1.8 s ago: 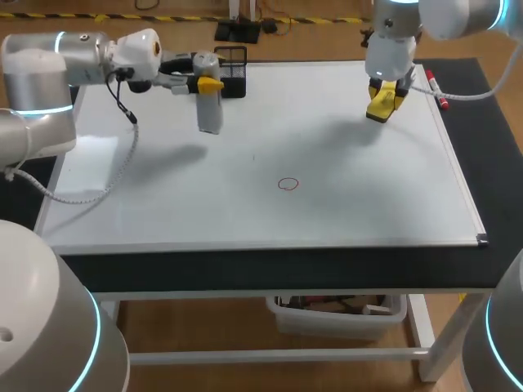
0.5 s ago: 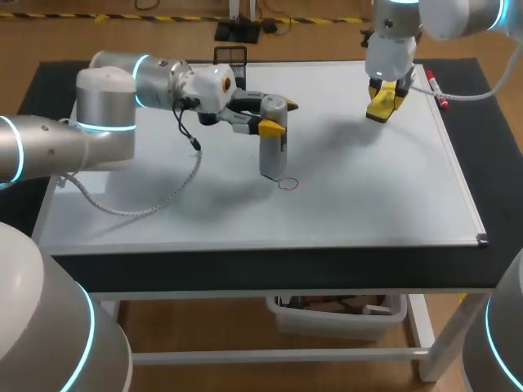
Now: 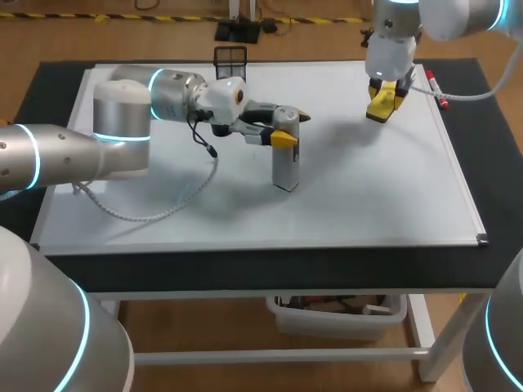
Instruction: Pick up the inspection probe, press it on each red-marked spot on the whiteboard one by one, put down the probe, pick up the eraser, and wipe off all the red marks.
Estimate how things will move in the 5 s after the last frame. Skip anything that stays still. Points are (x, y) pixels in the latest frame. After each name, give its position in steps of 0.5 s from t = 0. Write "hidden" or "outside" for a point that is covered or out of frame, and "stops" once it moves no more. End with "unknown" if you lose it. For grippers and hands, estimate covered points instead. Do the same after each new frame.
grey inspection probe: (286, 149) (289, 151) (291, 151) (291, 151) (285, 138) (268, 121) (235, 105) (206, 94) (191, 90) (184, 89) (184, 89)
yellow whiteboard eraser: (384, 100) (384, 100) (384, 100) (384, 100) (384, 100) (384, 100) (384, 100) (384, 100) (384, 100) (384, 100) (350, 116)
robot's left gripper: (298, 126) (302, 129) (303, 129) (303, 130) (303, 126) (282, 96) (246, 79) (215, 69) (193, 62) stops
robot's right gripper: (387, 101) (387, 102) (387, 102) (387, 102) (387, 102) (387, 102) (387, 102) (387, 102) (387, 102) (387, 102) (359, 113)

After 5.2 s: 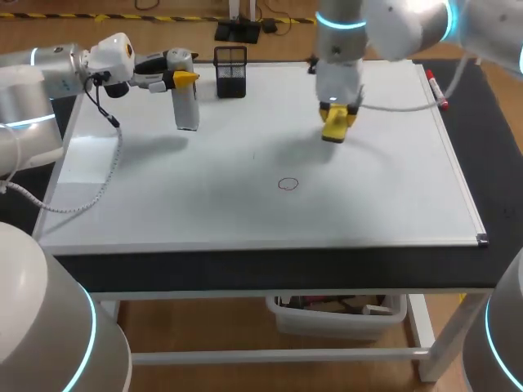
yellow whiteboard eraser: (336, 122) (305, 136) (284, 159) (275, 175) (276, 180) (285, 181) (299, 181) (308, 174) (319, 158) (320, 158) (330, 145)
robot's right gripper: (339, 120) (307, 134) (285, 156) (275, 172) (277, 177) (286, 179) (302, 179) (309, 170) (321, 155) (322, 155) (332, 142)

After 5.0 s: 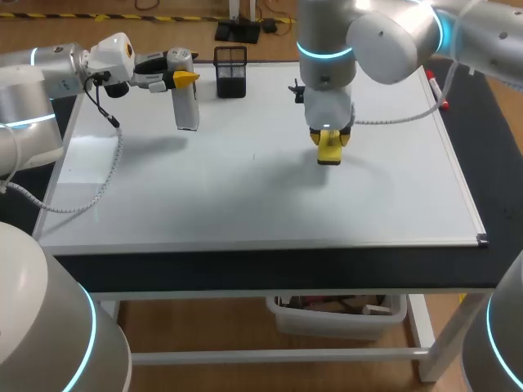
yellow whiteboard eraser: (330, 145) (338, 121) (339, 100) (329, 88) (318, 83) (308, 80) (298, 78) (293, 79) (294, 82) stops
robot's right gripper: (332, 142) (340, 118) (340, 98) (331, 84) (318, 78) (306, 77) (299, 76) (294, 78) (295, 80) stops

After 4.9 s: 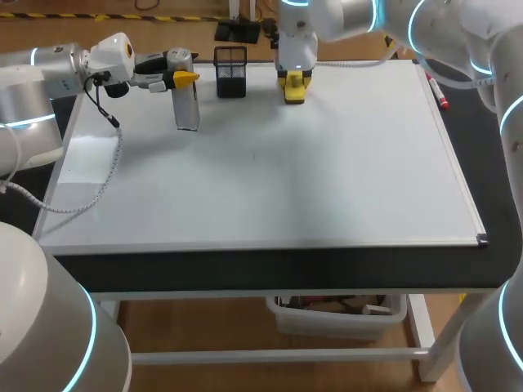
grey inspection probe: (184, 89) (184, 89) (184, 89) (184, 89) (184, 89) (184, 89) (184, 89) (186, 86) (196, 62) (207, 40) (216, 23)
robot's left gripper: (191, 64) (191, 64) (191, 64) (191, 64) (191, 64) (191, 64) (191, 64) (193, 63) (205, 35) (214, 7) outside
robot's right gripper: (295, 84) (295, 81) (300, 66) (310, 47) (313, 32) (326, 17) (335, 13) stops

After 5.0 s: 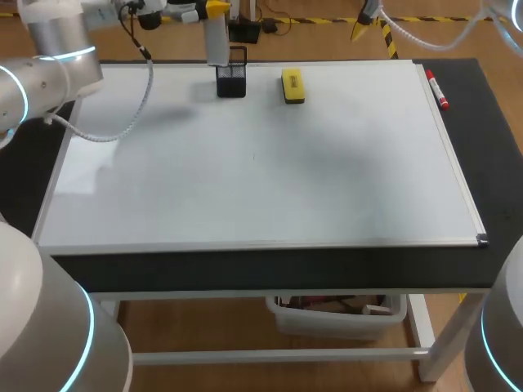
grey inspection probe: (216, 23) (226, 19) (230, 20) (230, 21) (230, 28) (229, 35) (229, 42) (230, 46) (230, 50) stops
robot's left gripper: outside outside outside outside outside (237, 8) (237, 15) (237, 20) (238, 24) stops

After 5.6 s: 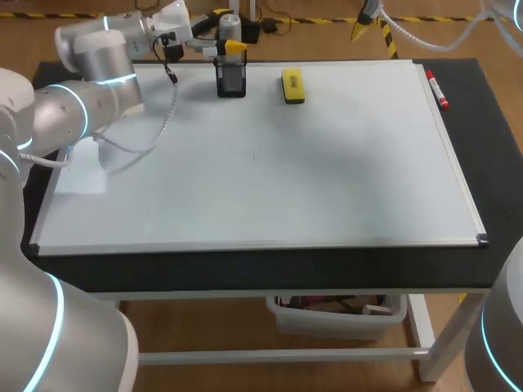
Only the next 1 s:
robot's left gripper: (239, 26) (236, 22) (224, 15)

